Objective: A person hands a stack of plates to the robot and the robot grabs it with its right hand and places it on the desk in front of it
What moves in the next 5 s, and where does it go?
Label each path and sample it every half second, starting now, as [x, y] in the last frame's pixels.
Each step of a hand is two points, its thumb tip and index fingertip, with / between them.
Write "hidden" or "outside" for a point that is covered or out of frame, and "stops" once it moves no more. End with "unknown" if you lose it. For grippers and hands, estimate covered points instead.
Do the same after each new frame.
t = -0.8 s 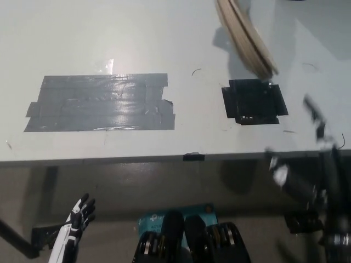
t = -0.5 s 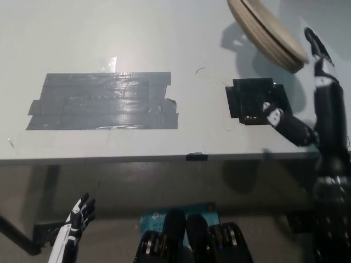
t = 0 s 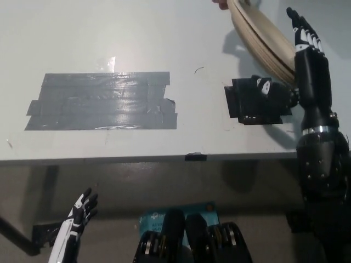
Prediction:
stack of beige paper plates: [265, 40] [262, 39] [260, 41] [282, 32] [290, 39] [256, 76] [256, 74] [253, 76] [253, 76] [253, 76] [249, 77]
left robot hand: [97, 212]/[90, 189] [97, 208]/[90, 186] [97, 205]/[91, 184] [98, 201]/[91, 179] [100, 197]/[92, 174] [101, 198]/[93, 174] [102, 198]/[93, 174] [103, 200]/[93, 175] [104, 202]/[93, 175] [99, 199]/[94, 176] [100, 210]/[94, 187]
right robot hand: [254, 77]/[291, 12] [254, 74]/[270, 31] [256, 67]/[268, 42] [271, 46]/[301, 26] [277, 52]/[303, 35] [254, 93]/[258, 78] [247, 102]/[244, 73] [244, 120]/[239, 67] [251, 127]/[247, 67] [254, 147]/[259, 78] [239, 214]/[270, 139]
human hand: [246, 2]/[223, 8] [240, 2]/[220, 6] [234, 7]/[218, 17] [230, 16]/[218, 35] outside outside outside outside outside outside outside

